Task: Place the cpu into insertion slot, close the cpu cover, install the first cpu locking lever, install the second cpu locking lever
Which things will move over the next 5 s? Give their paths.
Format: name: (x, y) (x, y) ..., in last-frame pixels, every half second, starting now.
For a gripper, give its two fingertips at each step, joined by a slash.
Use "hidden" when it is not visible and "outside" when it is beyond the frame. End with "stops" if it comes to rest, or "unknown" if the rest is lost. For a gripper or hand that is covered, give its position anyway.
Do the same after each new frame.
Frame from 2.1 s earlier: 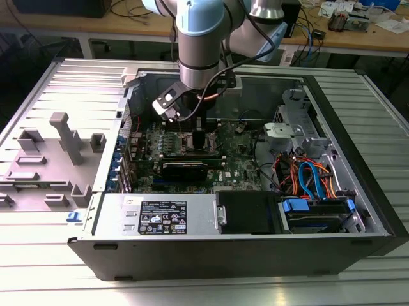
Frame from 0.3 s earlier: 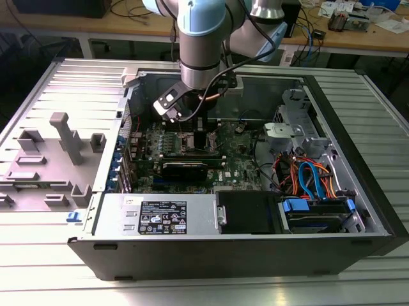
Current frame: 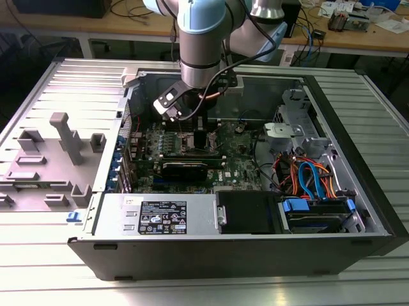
gripper: (199, 149)/(199, 133) (199, 150)/(199, 134) (199, 150)/(199, 134) (199, 149)/(199, 133) (199, 147)/(199, 136) (199, 142)/(199, 140) stops

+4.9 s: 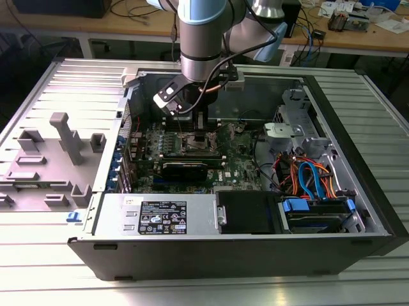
gripper: (199, 140)/(199, 140) (199, 140)/(199, 140) (201, 139)/(201, 139) (201, 139)/(201, 138) (202, 138)/(202, 138) (206, 138)/(206, 138) (207, 138)/(207, 138) (207, 138)/(207, 138) (207, 137)/(207, 137) stops

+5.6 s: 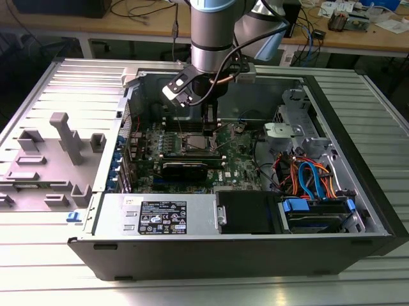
gripper: (207, 134)/(207, 134) (207, 134)/(207, 134) (209, 134)/(209, 134) (210, 131)/(210, 131) (211, 129)/(211, 129) (217, 129)/(217, 129) (218, 127)/(218, 127) (223, 127)/(223, 127) (226, 127)/(226, 127) (230, 127)/(230, 127) (234, 127)/(234, 127)

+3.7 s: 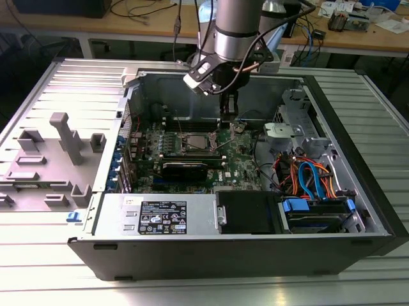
gripper: (224, 127)/(224, 127) (228, 127)/(228, 127) (231, 127)/(231, 127) (237, 127)/(237, 127) (241, 127)/(241, 126) (243, 126)/(243, 126) (242, 128)/(242, 127) (242, 129)/(242, 129) (241, 131)/(241, 130) stops

